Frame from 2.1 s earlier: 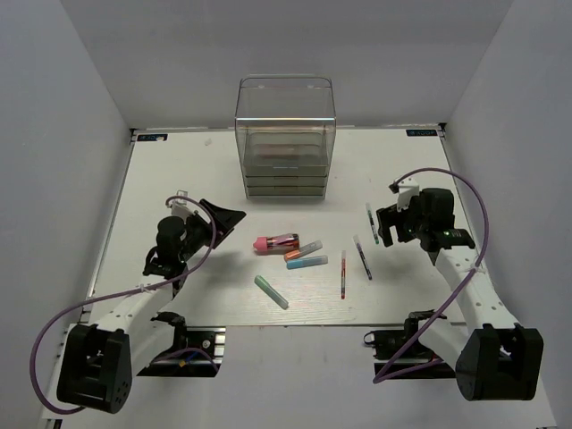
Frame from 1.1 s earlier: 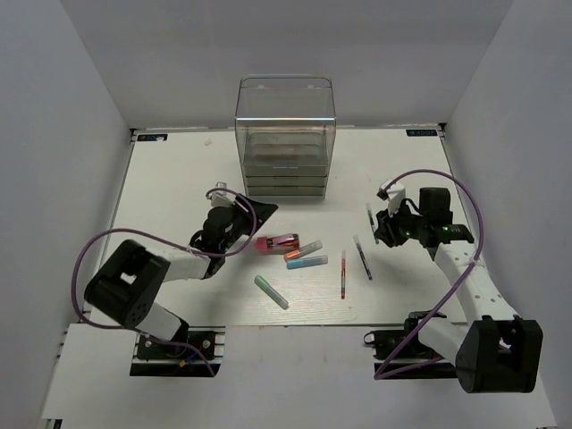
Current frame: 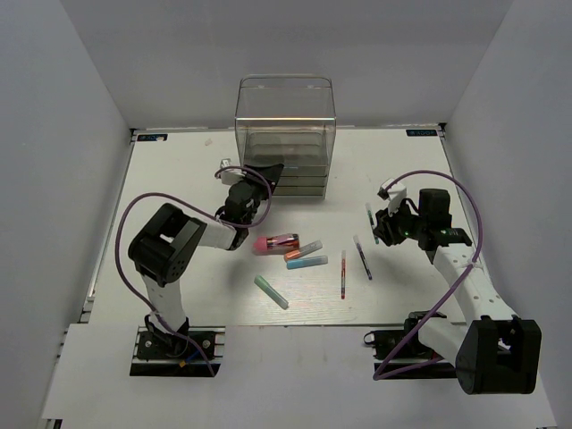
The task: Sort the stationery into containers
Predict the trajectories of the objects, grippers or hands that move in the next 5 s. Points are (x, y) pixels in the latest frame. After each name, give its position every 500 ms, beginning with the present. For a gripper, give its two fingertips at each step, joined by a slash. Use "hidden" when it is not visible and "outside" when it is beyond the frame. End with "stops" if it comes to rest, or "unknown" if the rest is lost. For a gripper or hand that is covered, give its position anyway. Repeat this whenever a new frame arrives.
pink-capped clear tube: (276, 243) (276, 243) (276, 243) (276, 243) (276, 243) (276, 243) (276, 243) (276, 243) (275, 242) (286, 228) (301, 192)
robot's left gripper: (277, 172)/(281, 165) (279, 165)/(279, 165) (278, 166)/(279, 166) (281, 166)/(282, 164) (281, 163)/(284, 161) (282, 156)/(284, 154) (281, 154)/(283, 153) stops
robot's right gripper: (374, 231)/(382, 224) (374, 233)/(382, 226) (372, 233)/(380, 226) (371, 234)/(379, 226) (360, 240)/(367, 228) (332, 242)/(340, 218) (297, 243)/(298, 218) (288, 249)/(287, 225) (285, 247)/(283, 233) (293, 237)/(294, 221) (307, 205)/(312, 189)

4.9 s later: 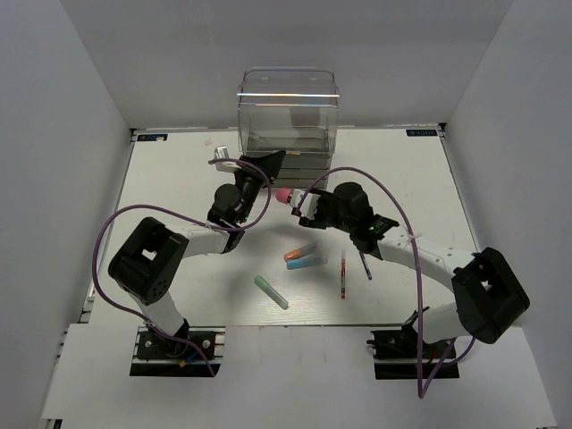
pink-capped clear tube: (299, 198) (306, 166) (302, 150) (305, 147) (306, 146) (307, 145) (306, 145) (305, 144) (304, 141) (302, 134) (300, 144)
robot's left gripper: (280, 152)/(282, 150) (281, 149)/(283, 147) (281, 149)/(283, 147) (281, 148)/(283, 146) (281, 148)/(283, 146) (281, 147)/(283, 145) (281, 146)/(283, 144) (281, 146)/(283, 144) (282, 147)/(284, 145) (281, 148)/(284, 146) (274, 180)/(280, 172)
robot's right gripper: (305, 211)/(310, 195) (311, 179)/(317, 165) (306, 164)/(311, 150) (311, 161)/(313, 147) (315, 158)/(314, 145) (316, 156)/(312, 145) (315, 154)/(310, 143) (314, 153)/(308, 142) (313, 154)/(306, 139) (308, 180)/(308, 180) (327, 234)/(333, 207)

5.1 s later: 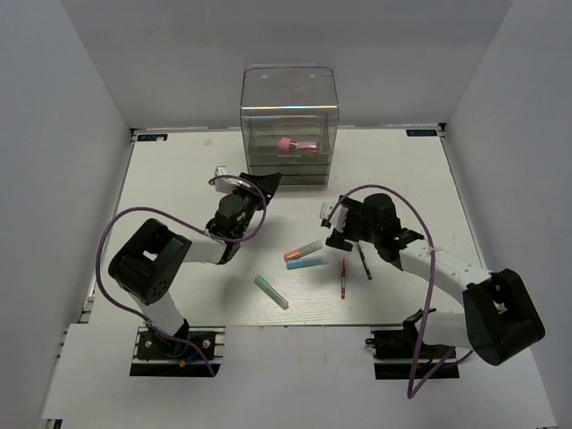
green pen: hidden (372, 223) (372, 223) hidden hidden hidden (372, 223) (372, 223) (371, 226) (337, 179) (294, 170)
robot's left gripper: (274, 182)/(280, 174) (279, 185)/(282, 180) (281, 176)/(284, 170) (283, 168)/(285, 163) (282, 170)/(283, 169) (282, 184)/(283, 182) (280, 193)/(285, 181) (257, 231)/(268, 213) (233, 278)/(240, 254) (242, 285)/(255, 260) (241, 291)/(255, 266)
robot's right gripper: (330, 234)/(338, 208) (347, 214)/(347, 214) (353, 219)/(353, 219) (356, 220)/(356, 220) (356, 222)/(356, 222) (350, 230)/(363, 218) (359, 217)/(375, 210) (366, 220)/(379, 214) (369, 220)/(369, 219) (330, 176)/(330, 176) (287, 168)/(287, 168)

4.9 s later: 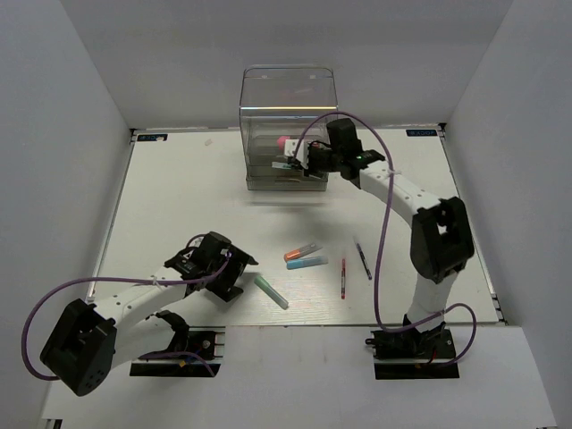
blue pen: (363, 257) (363, 257) (363, 257) (363, 257) (363, 257) (364, 256) (345, 209) (319, 193) (295, 178) stops
robot's left gripper: (241, 289)/(255, 264) (242, 295)/(257, 270) (243, 283)/(259, 267) (276, 238)/(277, 237) (318, 238)/(336, 237) (325, 249)/(344, 249) (292, 260)/(315, 255) (279, 255)/(300, 247) (296, 251)/(312, 248) (339, 244)/(352, 245) (346, 268)/(360, 271)
robot's right gripper: (292, 167)/(292, 166) (288, 173)/(288, 167) (300, 177)/(300, 176) (337, 250)/(342, 240) (358, 253)/(366, 246) (363, 254)/(363, 254) (339, 199)/(339, 199) (294, 171)/(294, 171) (294, 175)/(294, 169) (346, 163)/(346, 163) (382, 189)/(384, 188)

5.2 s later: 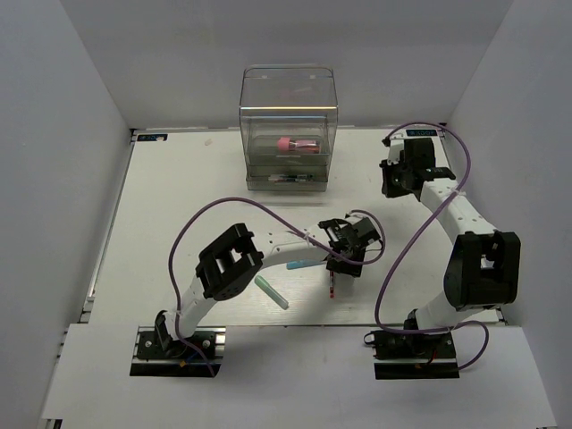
red pen: (333, 274) (333, 274) (332, 274) (332, 260) (322, 227) (284, 182) (281, 164) (287, 167) (290, 181) stops
robot's left gripper: (340, 271)/(354, 274) (329, 268)/(344, 272) (324, 272)/(336, 275) (332, 273)/(332, 273) (325, 218)/(325, 218) (281, 180)/(281, 180) (281, 161)/(281, 161) (284, 165)/(284, 155) (289, 162)/(289, 160) (274, 190)/(275, 189) (247, 254)/(259, 240)
robot's right gripper: (383, 191)/(385, 190) (381, 201)/(383, 201) (380, 201)/(382, 201) (372, 211)/(383, 208) (369, 236)/(370, 236) (368, 234)/(369, 233) (368, 238)/(369, 237) (368, 238)/(370, 236) (356, 247)/(361, 238) (335, 213)/(335, 213) (307, 195)/(307, 195)

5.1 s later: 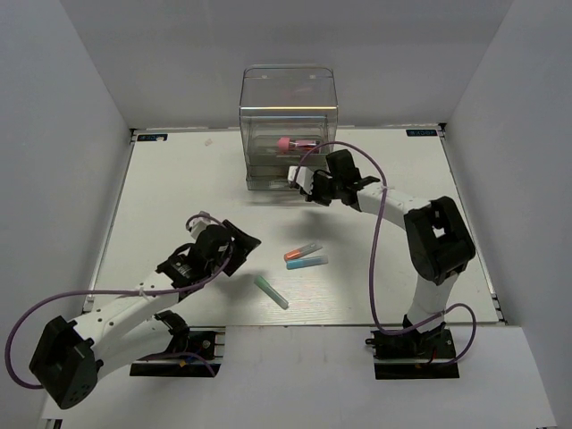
green pen: (290, 183) hidden hidden (292, 168) (292, 168) (292, 168) (292, 168) (292, 168) (290, 169) stops
blue pen: (290, 184) hidden hidden (291, 169) stops
red pen: (290, 184) hidden hidden (291, 169) stops
robot's left gripper: (245, 257)/(259, 241) (241, 273)/(255, 255) (241, 273)/(254, 256) (250, 265)/(260, 249) (282, 213)/(282, 213) (286, 193)/(289, 183) (287, 183)/(289, 175) (288, 178)/(288, 175) (285, 183)/(285, 182) (281, 206)/(282, 204) (280, 218)/(285, 207)
robot's right gripper: (306, 194)/(306, 194) (305, 176)/(305, 176) (307, 172)/(307, 172) (302, 194)/(306, 183) (324, 229)/(324, 229) (334, 248)/(336, 242) (336, 250)/(338, 245) (337, 251)/(339, 245) (336, 257)/(341, 245) (332, 267)/(335, 253) (325, 266)/(324, 249)

